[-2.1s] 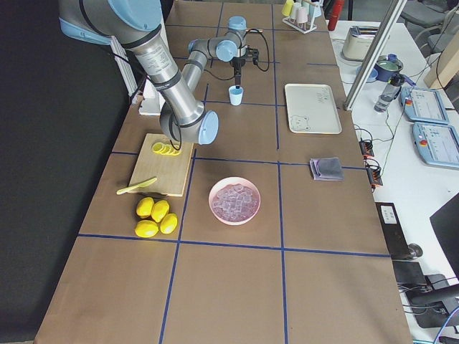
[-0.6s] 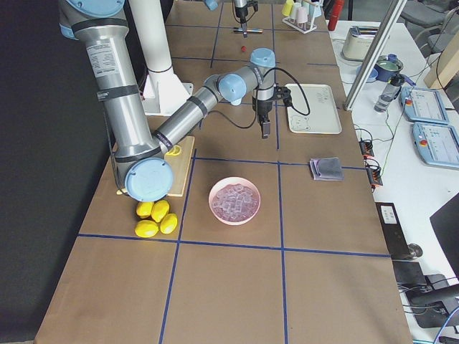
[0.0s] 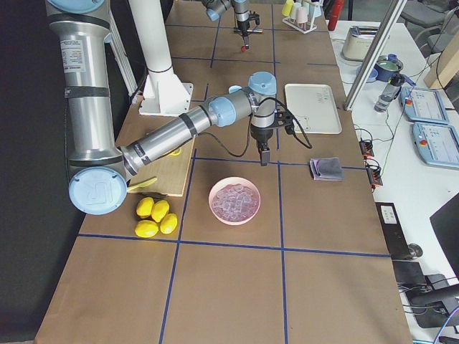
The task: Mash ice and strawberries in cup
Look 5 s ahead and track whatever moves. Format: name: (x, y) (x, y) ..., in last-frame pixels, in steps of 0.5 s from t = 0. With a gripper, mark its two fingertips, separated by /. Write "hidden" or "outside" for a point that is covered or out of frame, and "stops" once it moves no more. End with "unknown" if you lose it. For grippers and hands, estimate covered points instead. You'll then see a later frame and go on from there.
red strawberry: (243, 49) (243, 49) (243, 49) (243, 48) (243, 48) (242, 47) (239, 42) (237, 52) (237, 65) (236, 76) (237, 84)
robot's left gripper: (245, 42)/(246, 49) (244, 44)/(245, 51) (244, 45)/(245, 51) (243, 46)/(244, 52) (242, 47)/(243, 52) (242, 47)/(242, 49) (238, 41)/(238, 44) (238, 41)/(239, 44) (234, 61)/(235, 63) (235, 79)/(236, 82) (235, 86)/(236, 88)
robot's right gripper: (259, 148)/(263, 165) (257, 155)/(261, 173) (256, 155)/(260, 174) (256, 155)/(260, 174) (256, 155)/(260, 174) (256, 155)/(260, 173) (257, 157)/(260, 177) (253, 169)/(257, 189) (252, 188)/(256, 211) (248, 195)/(251, 220) (247, 196)/(251, 220)

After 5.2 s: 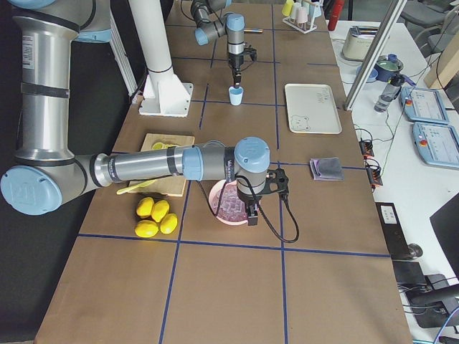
robot's left gripper: (235, 86)/(236, 89) (235, 82)/(237, 89) (235, 75)/(236, 83) (240, 50)/(239, 59) (250, 36)/(248, 44) (255, 17)/(252, 25) (260, 9)/(258, 16) (260, 12)/(259, 18) (258, 15)/(258, 22) (256, 21)/(257, 27) (254, 27)/(255, 33)
robot's right gripper: (247, 195)/(251, 220) (247, 196)/(251, 220) (248, 196)/(251, 220) (247, 200)/(250, 225) (249, 214)/(253, 239) (250, 216)/(252, 242) (252, 218)/(254, 244) stops

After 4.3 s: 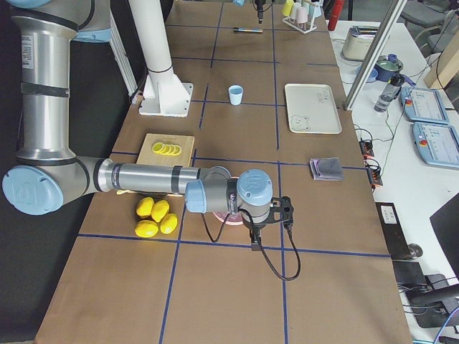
steel muddler with black tip: (248, 30) (248, 30) (248, 30) (248, 30) (248, 30) (248, 30) (248, 30) (249, 30) (250, 29) (254, 25) (265, 14)
robot's left gripper: (257, 18)/(258, 25) (254, 26)/(255, 32) (253, 28)/(254, 33) (253, 28)/(254, 33) (253, 29)/(253, 34) (252, 29)/(253, 34) (252, 31)/(253, 34) (253, 32)/(253, 34) (257, 29)/(257, 31) (264, 20)/(263, 21) (276, 9)/(274, 10)

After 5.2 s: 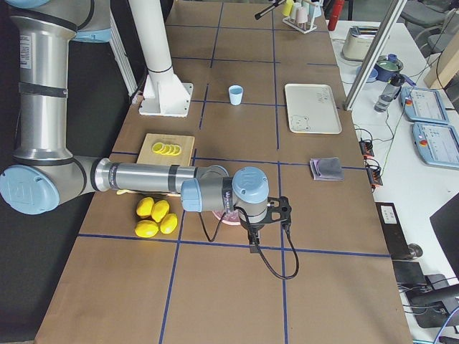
steel muddler with black tip: (269, 9) (270, 11) (263, 29) (255, 47) (247, 56) (240, 64) (238, 68) (239, 69) (240, 72) (241, 75) (241, 76)
robot's left gripper: (279, 6)/(277, 7) (279, 5)/(277, 7) (266, 30)/(264, 31) (262, 40)/(258, 41) (253, 47)/(249, 48) (243, 60)/(239, 61) (243, 64)/(239, 64) (244, 65)/(240, 66) (245, 66)/(241, 67) (247, 69)/(243, 70) (248, 72)/(244, 73)

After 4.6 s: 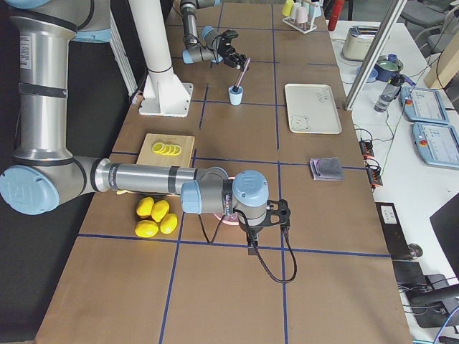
steel muddler with black tip: (242, 75) (241, 77) (241, 79) (240, 80) (241, 79) (255, 65) (273, 48) (279, 36) (272, 30) (261, 29) (255, 28)
robot's left gripper: (247, 70)/(243, 71) (248, 73)/(244, 74) (247, 74)/(244, 76) (247, 75)/(243, 77) (247, 70)/(244, 71) (255, 53)/(251, 54) (283, 40)/(280, 41) (290, 32)/(289, 33) (275, 29)/(276, 30) (264, 29)/(265, 30) (261, 31)/(260, 32)
robot's right gripper: (252, 222)/(253, 248) (252, 222)/(253, 248) (252, 222)/(253, 248) (252, 222)/(253, 248) (251, 223)/(252, 249) (250, 223)/(251, 249) (252, 219)/(253, 245) (254, 213)/(256, 239) stops

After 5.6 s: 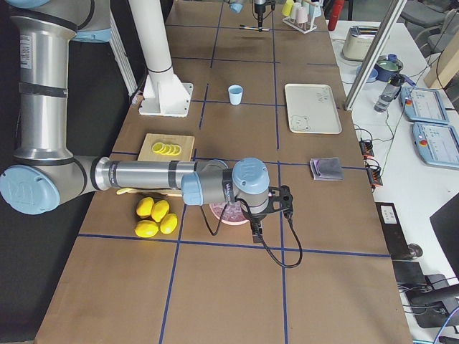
robot's left gripper: (259, 30)/(259, 32) (256, 29)/(256, 31) (256, 28)/(256, 31) (257, 23)/(257, 30) (261, 11)/(260, 17) outside/(255, 4) outside stops

